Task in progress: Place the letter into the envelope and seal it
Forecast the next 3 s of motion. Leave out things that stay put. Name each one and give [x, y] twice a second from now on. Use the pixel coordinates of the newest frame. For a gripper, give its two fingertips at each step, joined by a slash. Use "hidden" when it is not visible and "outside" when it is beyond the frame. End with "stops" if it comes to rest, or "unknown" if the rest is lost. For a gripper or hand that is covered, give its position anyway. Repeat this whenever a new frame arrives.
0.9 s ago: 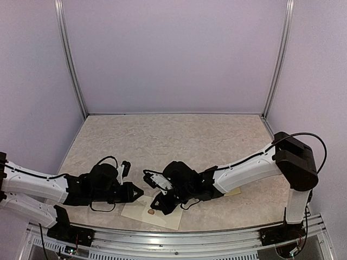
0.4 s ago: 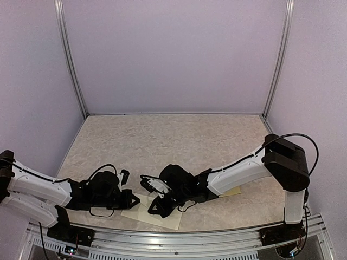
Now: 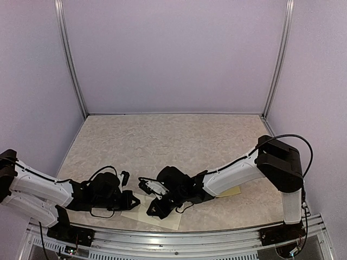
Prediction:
robot's left gripper: [139, 202]/[139, 202] [139, 202]/[139, 202] [139, 201]/[139, 201] [138, 201]/[138, 201] [132, 184]/[140, 183] [107, 151]/[121, 145] [64, 146]/[78, 137]
robot's right gripper: [148, 214]/[148, 214] [149, 213]/[150, 213] [149, 209]/[149, 209] [151, 210]/[151, 210] [149, 204]/[156, 200] [170, 169]/[186, 163] [242, 137]/[259, 139]

